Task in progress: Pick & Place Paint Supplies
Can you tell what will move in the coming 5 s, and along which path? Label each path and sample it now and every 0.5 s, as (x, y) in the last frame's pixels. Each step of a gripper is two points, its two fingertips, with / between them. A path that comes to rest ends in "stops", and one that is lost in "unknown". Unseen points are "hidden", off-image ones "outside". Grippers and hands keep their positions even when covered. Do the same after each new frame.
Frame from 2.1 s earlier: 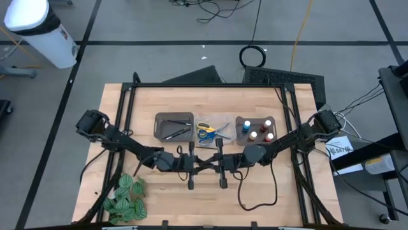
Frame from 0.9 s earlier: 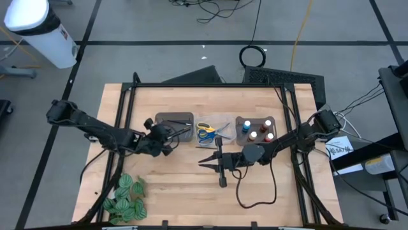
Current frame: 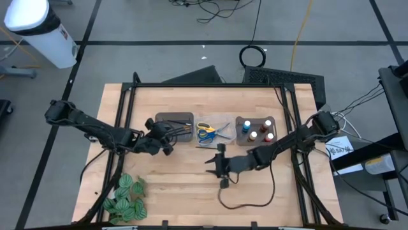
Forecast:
robot's left gripper: (172, 128)/(175, 133) (173, 128)/(176, 133) (174, 130)/(177, 135) (174, 130)/(177, 134) (174, 130)/(177, 135) (174, 130)/(177, 135) (174, 130)/(177, 135) (187, 154)/(187, 160) (198, 150)/(199, 156) (194, 146)/(196, 152) (194, 155)/(195, 161)
robot's right gripper: (203, 169)/(203, 163) (214, 158)/(215, 152) (215, 158)/(216, 155) (212, 155)/(212, 155) (216, 147)/(216, 147) (217, 150)/(217, 150) (215, 150)/(215, 150) stops

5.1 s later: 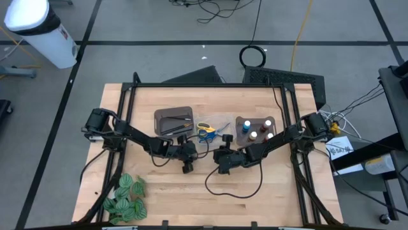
thin black paintbrush: (205, 153) (204, 154) (203, 155) (200, 160) (196, 165) (197, 165) (197, 165) (197, 163) (197, 158) (198, 157) (200, 157)
robot's left gripper: (194, 155)/(195, 160) (192, 155)/(193, 161) (193, 159)/(193, 159) (190, 167)/(190, 167) (188, 165)/(188, 165) (189, 162)/(189, 162) (190, 162)/(190, 162) (190, 163)/(190, 163) (189, 160)/(190, 164) (188, 154)/(189, 161) (186, 159)/(186, 160)
robot's right gripper: (213, 150)/(213, 150) (213, 150)/(213, 150) (213, 150)/(213, 150) (213, 152)/(213, 152) (209, 167)/(209, 163) (207, 173)/(207, 161) (206, 170)/(206, 162) (206, 168)/(206, 167) (203, 170)/(203, 164) (202, 165)/(203, 158) (202, 166)/(202, 159)

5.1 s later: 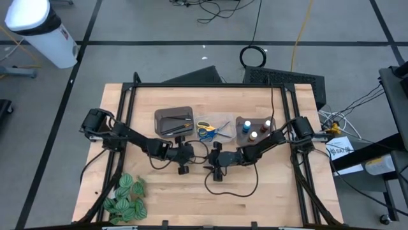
thin black paintbrush: (201, 157) (194, 162) (191, 166) (194, 167) (194, 167) (194, 167) (194, 167) (193, 168) (191, 166) (186, 158) (185, 157)
robot's left gripper: (186, 160)/(186, 160) (184, 163)/(184, 163) (184, 165)/(184, 165) (188, 166)/(188, 166) (188, 166)/(188, 166) (188, 166)/(188, 166) (189, 166)/(189, 167) (191, 165)/(191, 168) (180, 163)/(179, 166) (171, 158)/(170, 164) (167, 148)/(164, 164)
robot's right gripper: (202, 166)/(202, 159) (205, 166)/(205, 158) (202, 168)/(203, 160) (202, 169)/(202, 162) (203, 171)/(203, 165) (204, 169)/(204, 167) (204, 168)/(204, 168) (203, 168)/(203, 168) (202, 166)/(202, 166) (198, 158)/(198, 158) (198, 157)/(198, 157)

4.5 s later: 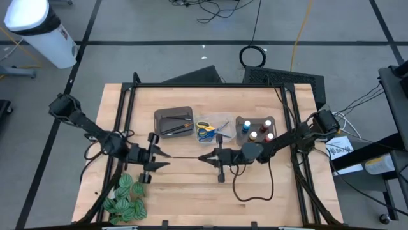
thin black paintbrush: (186, 158) (185, 157) (184, 155) (183, 155) (173, 136) (170, 128) (171, 125) (175, 127) stops
robot's left gripper: (171, 158)/(170, 164) (167, 148)/(164, 164) (182, 148)/(180, 164) (182, 158)/(182, 159) (172, 137)/(172, 137) (169, 123)/(169, 124) (170, 121)/(172, 124) (168, 118)/(173, 125) (161, 134)/(158, 144) (156, 130)/(158, 141) (155, 138)/(152, 150)
robot's right gripper: (198, 158)/(198, 158) (198, 157)/(198, 157) (197, 157)/(197, 157) (197, 157)/(197, 157) (197, 160)/(197, 158) (196, 157)/(196, 155) (196, 156)/(196, 155) (196, 157)/(196, 156) (211, 153)/(211, 152) (239, 152)/(238, 151) (250, 147)/(250, 146)

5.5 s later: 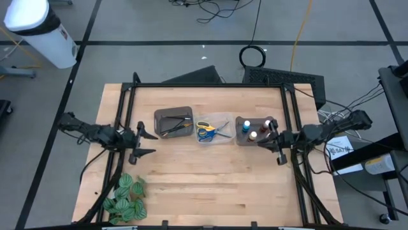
robot's left gripper: (158, 139)/(156, 151) (159, 136)/(157, 148) (160, 131)/(158, 142) stops
robot's right gripper: (258, 144)/(258, 143) (256, 139)/(256, 138) (256, 126)/(256, 125) (252, 133)/(252, 132) stops

